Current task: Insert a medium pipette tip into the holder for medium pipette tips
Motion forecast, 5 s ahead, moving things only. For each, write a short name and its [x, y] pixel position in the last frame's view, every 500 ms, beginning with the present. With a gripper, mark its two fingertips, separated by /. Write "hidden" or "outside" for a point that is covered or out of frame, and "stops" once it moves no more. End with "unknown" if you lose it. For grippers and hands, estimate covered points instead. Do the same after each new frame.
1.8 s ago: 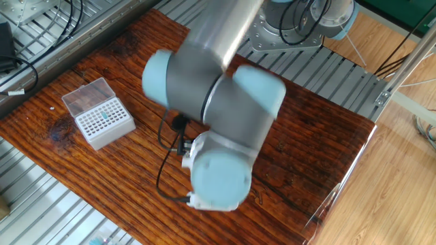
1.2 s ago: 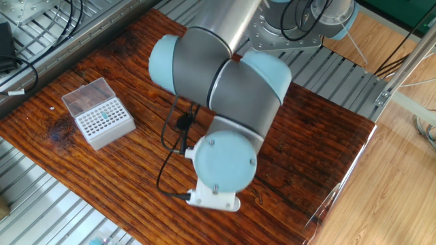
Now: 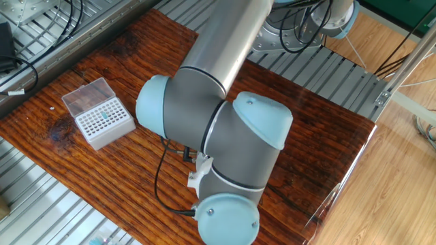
gripper: [219, 130]/[218, 130] [212, 128]/[212, 128] [201, 121]/[200, 121] [175, 142]/[175, 142] [171, 150]/[171, 150] [175, 163]/[175, 163] [157, 146]/[157, 146] [144, 135]/[144, 135] [141, 139]/[141, 139] [121, 123]/[120, 122] [99, 112]/[98, 112]

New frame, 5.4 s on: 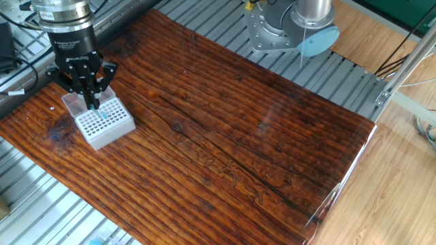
blue pipette tip: [97, 114] [100, 112] [101, 109] [101, 107] [97, 105] [95, 100] [98, 105] [100, 108] [101, 109] [101, 111] [96, 111]
gripper: [96, 107]/[95, 107] [100, 105]/[99, 105] [103, 103]/[102, 103] [101, 101]/[100, 101] [96, 97]/[95, 97] [94, 93]/[93, 93] [97, 100]/[96, 101] [101, 103]/[101, 103] [100, 103]/[100, 103] [101, 104]/[101, 104] [95, 105]/[94, 105]

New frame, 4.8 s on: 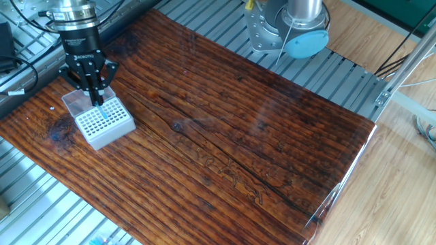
blue pipette tip: [101, 111] [89, 112] [89, 114] [89, 115] [89, 115] [89, 115] [91, 115] stops
gripper: [100, 105]/[100, 105] [89, 106]/[89, 106] [87, 109]/[87, 109] [88, 110]/[87, 110] [88, 110]/[88, 110] [89, 110]/[89, 110] [90, 110]/[90, 110] [90, 110]/[90, 110] [91, 111]/[90, 112] [93, 111]/[87, 111] [96, 110]/[86, 111]

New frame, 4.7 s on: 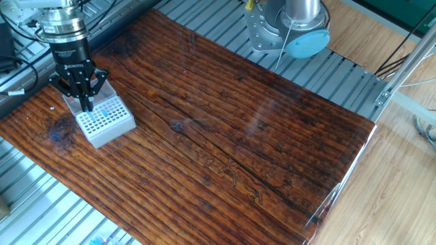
gripper: [93, 111]/[87, 111] [97, 110]/[86, 111] [99, 109]/[87, 110] [98, 105]/[97, 105] [106, 104]/[106, 104] [108, 95]/[107, 95] [105, 87]/[105, 87] [109, 89]/[108, 89] [132, 103]/[132, 103] [152, 111]/[152, 110] [153, 111]/[153, 111]

